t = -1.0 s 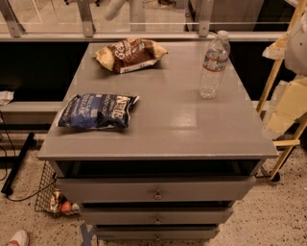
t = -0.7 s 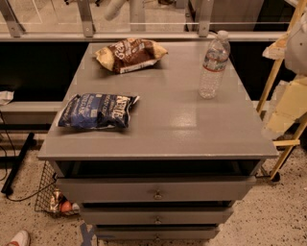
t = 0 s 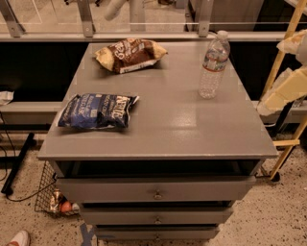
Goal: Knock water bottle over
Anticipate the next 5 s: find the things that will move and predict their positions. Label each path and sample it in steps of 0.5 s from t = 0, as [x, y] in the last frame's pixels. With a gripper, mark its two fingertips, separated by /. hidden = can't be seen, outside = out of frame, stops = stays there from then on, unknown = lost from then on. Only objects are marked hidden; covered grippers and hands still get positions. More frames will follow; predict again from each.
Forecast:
robot gripper with yellow fingers: [260, 111]/[278, 47] [255, 101]/[280, 46] [245, 95]/[271, 46] [232, 89]/[257, 46] [223, 86]/[247, 49] [212, 81]/[232, 49] [205, 78]/[224, 49] [201, 73]/[218, 50] [201, 65]/[212, 52] [201, 65]/[209, 51] [201, 77]/[204, 60]

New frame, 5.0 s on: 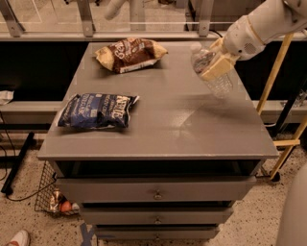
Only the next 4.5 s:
clear plastic water bottle: [212, 71] [209, 81] [207, 87] [205, 91] [203, 92] [203, 93] [202, 93] [201, 90] [200, 83] [201, 69]
robot gripper with yellow fingers: [201, 77]/[204, 60] [199, 88]/[198, 69] [195, 97]/[194, 77] [192, 102]/[191, 81] [190, 104]/[189, 83] [189, 105]/[189, 84] [192, 111]/[186, 81] [198, 114]/[187, 73] [208, 111]/[197, 62] [221, 105]/[211, 52]

